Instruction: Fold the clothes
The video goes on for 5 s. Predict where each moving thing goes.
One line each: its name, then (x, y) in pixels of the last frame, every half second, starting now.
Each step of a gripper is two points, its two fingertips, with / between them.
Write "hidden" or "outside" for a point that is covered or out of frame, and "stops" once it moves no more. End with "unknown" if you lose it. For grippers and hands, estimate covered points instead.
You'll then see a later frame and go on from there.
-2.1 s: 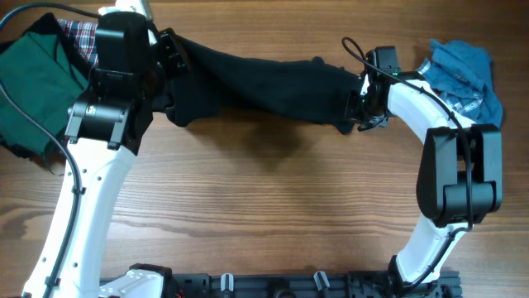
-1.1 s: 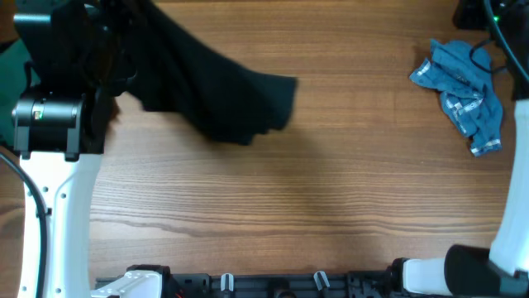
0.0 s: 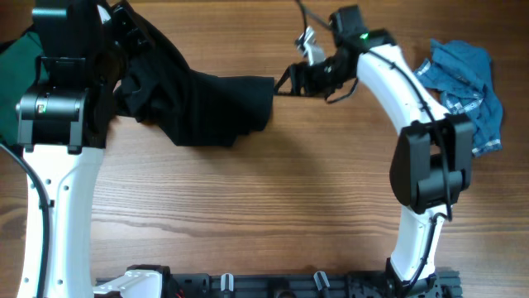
dark t-shirt: (187, 93) (188, 93) (189, 94) (193, 93) (198, 91) (213, 84) (253, 61) (269, 50) (275, 53) (281, 49) (283, 33)
robot's left gripper: (127, 14)/(127, 14) (127, 14)/(127, 14) (130, 18)/(130, 18) (132, 19)/(132, 19) (134, 20)/(134, 20) (141, 21)/(141, 21) outside outside (95, 15)/(95, 15) outside outside
robot's right gripper: (274, 95)/(291, 96) (256, 119)/(273, 117) (253, 120)/(271, 119) (249, 121)/(263, 120) (257, 121)/(257, 121) (307, 41)/(307, 41) outside outside outside outside outside

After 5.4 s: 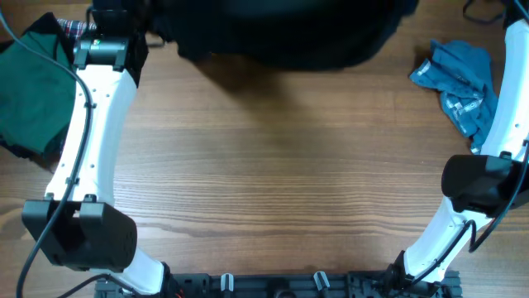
dark t-shirt: (285, 21) (285, 55) (285, 89) (285, 89) (285, 89) (285, 89) (285, 89) (282, 96) (278, 106) stops
robot's left gripper: outside (170, 75)/(188, 68) (201, 103)/(219, 98) (219, 118)/(240, 110) (234, 136)/(247, 123) (213, 146)/(229, 135) (217, 134)/(219, 133) (206, 133)/(207, 133) (200, 153)/(200, 153) (201, 148)/(201, 148) (201, 148)/(201, 148)
robot's right gripper: outside (397, 39)/(420, 44) (388, 44)/(421, 50) (390, 89)/(428, 98) (375, 97)/(410, 101) (375, 97)/(410, 101) (375, 97)/(410, 101) (375, 102)/(410, 109) (366, 123)/(397, 131) (377, 123)/(408, 140) (378, 136)/(403, 150)

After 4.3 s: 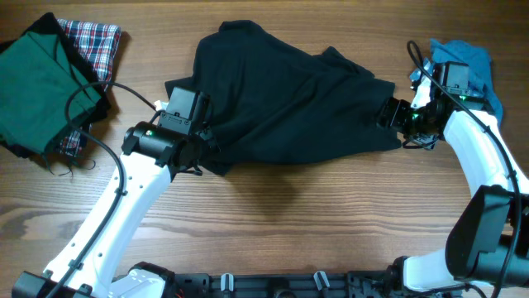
dark t-shirt: (278, 106) (278, 106) (278, 106) (277, 109) (277, 114) (275, 125) stops
robot's left gripper: (201, 148)/(201, 148) (201, 148)/(201, 148) (201, 148)/(201, 148) (201, 148)/(201, 148) (201, 149)/(201, 149) (183, 158)/(206, 149) (168, 76)/(195, 62) (166, 30)/(192, 17) (202, 54)/(225, 44) (196, 60)/(217, 52) (206, 61)/(206, 61)
robot's right gripper: (376, 119)/(407, 133) (377, 133)/(403, 148) (378, 141)/(397, 152) (393, 139)/(393, 139) (394, 153)/(394, 153) (374, 165)/(396, 175) (378, 80)/(406, 86) (350, 47)/(381, 48) (345, 60)/(375, 60) (345, 60)/(375, 60) (347, 78)/(370, 81)

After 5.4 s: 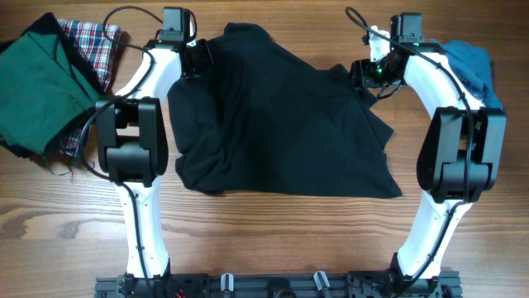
dark t-shirt: (275, 125) (276, 123) (282, 113) (290, 101) stops
robot's left gripper: (206, 61)/(206, 61) (206, 62)/(206, 62) (205, 63)/(206, 63) (206, 64)/(206, 64) (168, 69)/(194, 58) (190, 115)/(212, 107) (186, 127)/(216, 112) (205, 185)/(227, 167) (199, 167)/(208, 158) (205, 155)/(216, 144) (215, 155)/(215, 155)
robot's right gripper: (350, 79)/(371, 76) (346, 84)/(350, 83) (371, 46)/(371, 46) (374, 19)/(412, 15) (364, 40)/(403, 40) (357, 84)/(395, 87) (371, 100)/(414, 106) (358, 116)/(396, 125) (358, 113)/(395, 122) stops

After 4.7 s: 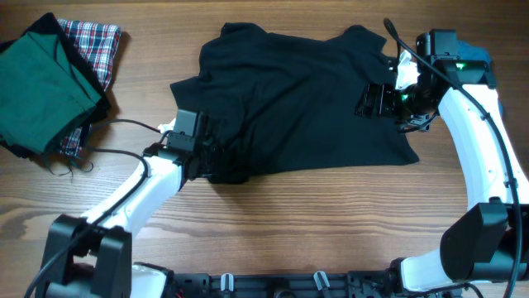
dark t-shirt: (293, 103) (292, 103) (277, 110) stops
robot's left gripper: (207, 157)/(218, 147) (201, 157)/(201, 156) (170, 142)/(176, 135) (172, 152)/(189, 138) (168, 176)/(174, 172) (194, 176)/(194, 176) (193, 181)/(193, 181) (195, 186)/(195, 186) (200, 202)/(200, 202) stops
robot's right gripper: (357, 111)/(395, 119) (357, 110)/(395, 119) (357, 108)/(395, 117) (356, 112)/(393, 120) (363, 125)/(405, 135) (365, 143)/(365, 143) (361, 168)/(361, 168) (355, 167)/(355, 167) (354, 176)/(354, 176) (352, 176)/(352, 176) (363, 149)/(363, 149)

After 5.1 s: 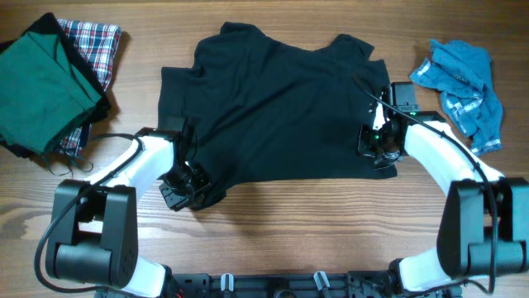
dark t-shirt: (275, 113) (275, 117) (274, 123) stops
robot's left gripper: (200, 204)/(200, 204) (196, 215)/(196, 215) (197, 230)/(197, 230) (202, 226)/(205, 225) (201, 155)/(226, 144) (176, 53)/(203, 42) (193, 5)/outside (216, 10)/(245, 10) (218, 20)/(242, 23) outside outside/(240, 1)
robot's right gripper: (365, 149)/(365, 149) (367, 168)/(368, 168) (370, 174)/(370, 174) (356, 133)/(378, 140) (352, 80)/(380, 89) (358, 19)/(396, 21) (343, 14)/(378, 11) (326, 29)/(360, 25) (327, 38)/(360, 35) (324, 43)/(357, 41) (319, 44)/(351, 43)

